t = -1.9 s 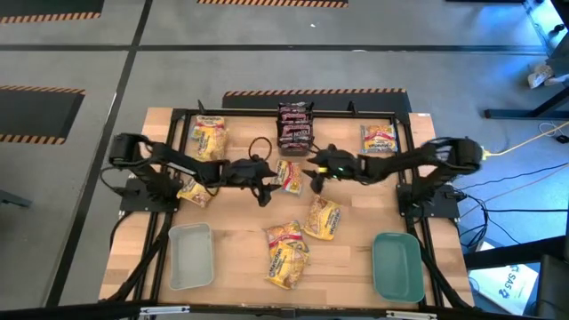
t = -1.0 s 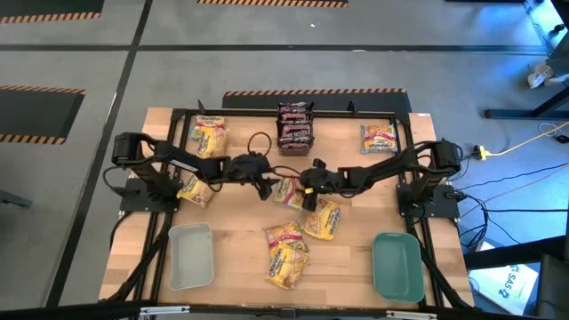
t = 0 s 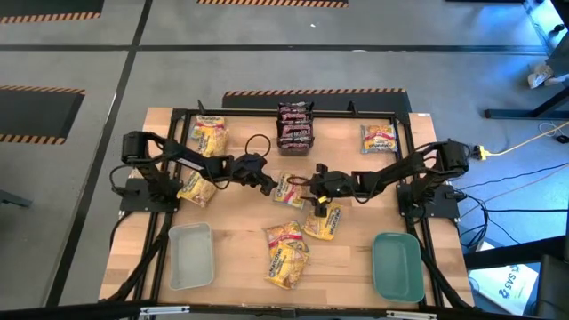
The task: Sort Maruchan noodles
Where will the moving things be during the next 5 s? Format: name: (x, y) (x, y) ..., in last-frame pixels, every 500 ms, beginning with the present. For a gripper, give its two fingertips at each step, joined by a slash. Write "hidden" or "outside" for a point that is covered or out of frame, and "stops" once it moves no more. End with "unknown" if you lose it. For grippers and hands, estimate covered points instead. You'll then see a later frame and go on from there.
robot's left gripper: (271, 180)/(279, 186) (280, 184)/(286, 188) (282, 184)/(288, 188) (284, 184)/(287, 187) (286, 187)/(286, 189) (284, 195)/(284, 198) (285, 195)/(285, 198) (288, 193)/(288, 196) (287, 183)/(288, 195) (287, 183)/(289, 195) (283, 186)/(284, 193)
robot's right gripper: (300, 197)/(301, 186) (299, 196)/(300, 185) (298, 195)/(299, 184) (296, 192)/(298, 180) (300, 190)/(301, 178) (300, 192)/(302, 177) (297, 202)/(297, 184) (296, 199)/(295, 191) (295, 194)/(295, 188) (286, 195)/(286, 188) (291, 198)/(290, 184)

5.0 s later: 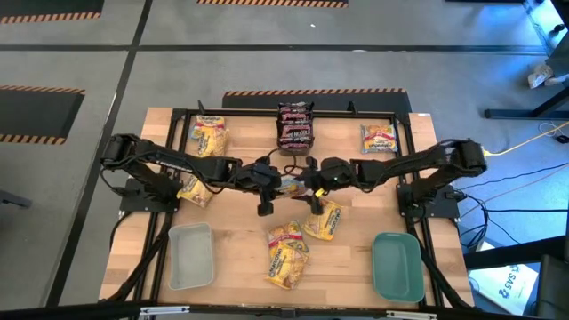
multicolored Maruchan noodle packet: (289, 187) (258, 209) (210, 230) (190, 236) (191, 232) (199, 228) hidden hidden (205, 221) hidden hidden
gray plastic bin: (191, 256) (191, 256) (191, 256) (191, 254) (191, 250) (194, 244) (195, 243) (196, 239) stops
robot's left gripper: (283, 186)/(284, 193) (253, 205)/(253, 212) (198, 231)/(199, 238) (186, 236)/(187, 243) (198, 227)/(198, 234) (203, 224)/(203, 231) (204, 221)/(205, 230) (207, 218)/(205, 227) (210, 208)/(209, 218) (220, 199)/(220, 209) (256, 206)/(258, 217)
robot's right gripper: (291, 198)/(290, 184) (302, 216)/(299, 200) (301, 221)/(299, 205) (301, 221)/(300, 205) (300, 218)/(300, 202) (300, 218)/(300, 202) (297, 222)/(297, 206) (297, 225)/(296, 210) (297, 225)/(296, 209) (296, 225)/(296, 209) (302, 224)/(302, 208)

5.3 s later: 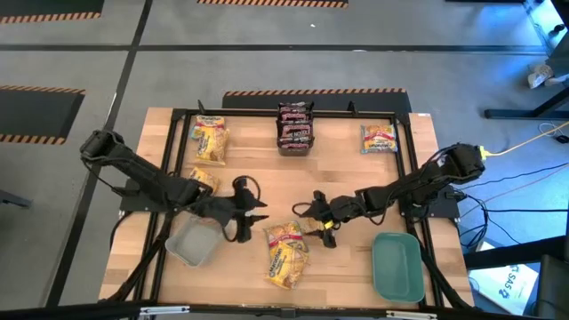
yellow Maruchan noodle packet: (287, 266) (287, 266) (297, 268) (312, 270) (326, 267) stops
yellow Maruchan noodle packet: (323, 219) (323, 219) (323, 218) (323, 217) (323, 217) (323, 216) (323, 216) (321, 213) (317, 207) (315, 203) (315, 202)
robot's left gripper: (267, 207)/(268, 217) (276, 219)/(277, 228) (278, 225)/(279, 234) (277, 224)/(278, 233) (277, 224)/(278, 233) (267, 222)/(268, 230) (270, 244)/(270, 253) (266, 243)/(265, 252) (268, 250)/(267, 259) (274, 254)/(273, 263) (271, 246)/(271, 255)
robot's right gripper: (303, 236)/(300, 220) (297, 262)/(292, 245) (293, 277)/(287, 261) (317, 280)/(314, 263) (321, 271)/(320, 254) (301, 264)/(302, 248) (298, 246)/(300, 231) (298, 252)/(303, 238) (295, 246)/(303, 238) (291, 242)/(299, 234) (291, 242)/(298, 233)

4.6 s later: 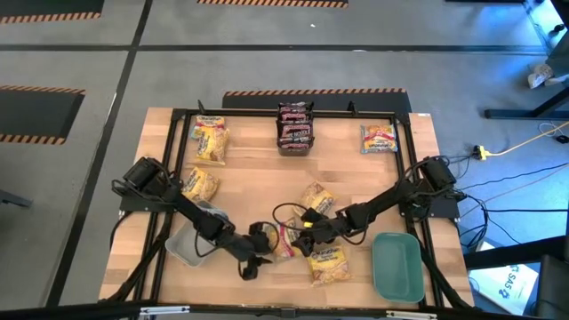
robot's left gripper: (273, 253)/(272, 262) (273, 240)/(273, 249) (270, 242)/(271, 251) (268, 244)/(269, 253) (271, 242)/(272, 251) (270, 247)/(270, 260) (268, 242)/(267, 255) (275, 227)/(275, 241) (280, 224)/(279, 238) (280, 229)/(280, 243) (282, 230)/(282, 238)
robot's right gripper: (291, 242)/(298, 234) (290, 242)/(297, 233) (289, 240)/(296, 232) (284, 243)/(289, 235) (285, 239)/(289, 234) (286, 239)/(287, 235) (284, 245)/(284, 241) (283, 240)/(283, 235) stops

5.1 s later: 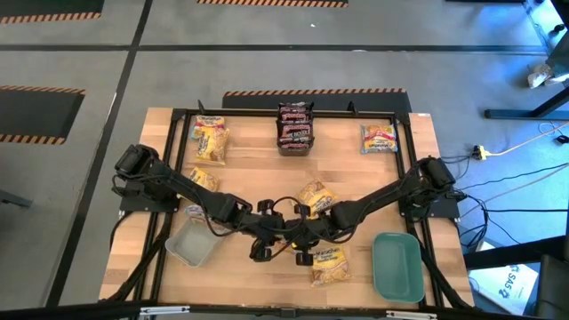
multicolored Maruchan noodle packet: (206, 214) (206, 214) hidden (207, 214) (211, 211) (219, 202) stops
multicolored Maruchan noodle packet: (278, 236) (264, 233) (232, 230) (205, 222) (210, 222) (218, 214) stops
gray plastic bin: (196, 235) (196, 235) (197, 235) (199, 235) (202, 233) (214, 223) stops
robot's left gripper: (282, 231)/(282, 237) (265, 226)/(265, 230) (218, 221)/(217, 225) (194, 217)/(194, 220) (207, 220)/(207, 222) (213, 210)/(214, 214) (211, 204)/(213, 214) (208, 198)/(211, 209) (225, 177)/(229, 187) (249, 172)/(251, 182) (259, 163)/(261, 172)
robot's right gripper: (286, 241)/(286, 234) (304, 244)/(304, 230) (307, 247)/(308, 235) (299, 250)/(300, 240) (298, 250)/(299, 240) (298, 251)/(299, 240) (298, 252)/(298, 242) (298, 249)/(299, 239) (306, 208)/(308, 199) (326, 186)/(328, 178) (351, 155)/(357, 151)

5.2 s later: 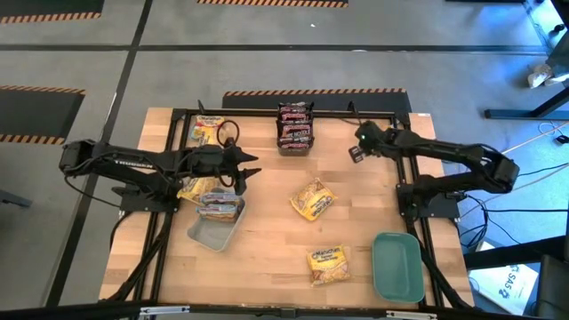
multicolored Maruchan noodle packet: (379, 139) (379, 139) (362, 148) (338, 169) (321, 181) (312, 185) stops
yellow Maruchan noodle packet: (313, 199) (313, 199) (313, 199) (313, 199) (306, 210) (300, 219) stops
robot's left gripper: (258, 159)/(261, 169) (258, 159)/(261, 169) (259, 159)/(261, 169) (259, 161)/(261, 171) (261, 161)/(263, 171) (277, 166)/(279, 176) (296, 172)/(298, 181) (295, 171)/(297, 180) (294, 180)/(297, 188) (297, 185)/(299, 193) (295, 177)/(298, 186)
robot's right gripper: (364, 144)/(366, 143) (374, 141)/(374, 141) (357, 156)/(357, 156) (337, 174)/(337, 174) (319, 187)/(319, 187) (320, 180)/(320, 180) (331, 181)/(332, 181) (330, 189)/(338, 185) (318, 190)/(327, 187) (311, 186)/(319, 182) (312, 182)/(314, 180)

